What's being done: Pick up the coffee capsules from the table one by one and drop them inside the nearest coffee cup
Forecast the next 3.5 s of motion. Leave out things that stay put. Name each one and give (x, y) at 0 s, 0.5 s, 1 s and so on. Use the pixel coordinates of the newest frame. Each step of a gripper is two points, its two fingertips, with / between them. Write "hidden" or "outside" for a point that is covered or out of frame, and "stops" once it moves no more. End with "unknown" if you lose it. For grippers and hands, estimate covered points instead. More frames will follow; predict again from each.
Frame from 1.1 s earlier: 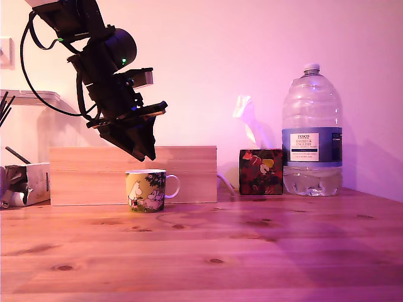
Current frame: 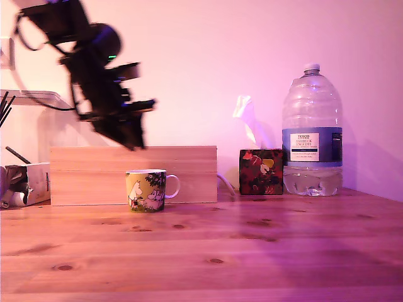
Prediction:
black robot gripper: (133, 150)/(144, 148) (141, 148)/(151, 147) (138, 152)/(148, 151) (137, 165)/(148, 165) (138, 162)/(151, 161) (139, 158)/(162, 155) (149, 154)/(161, 153) (157, 151)/(160, 150)

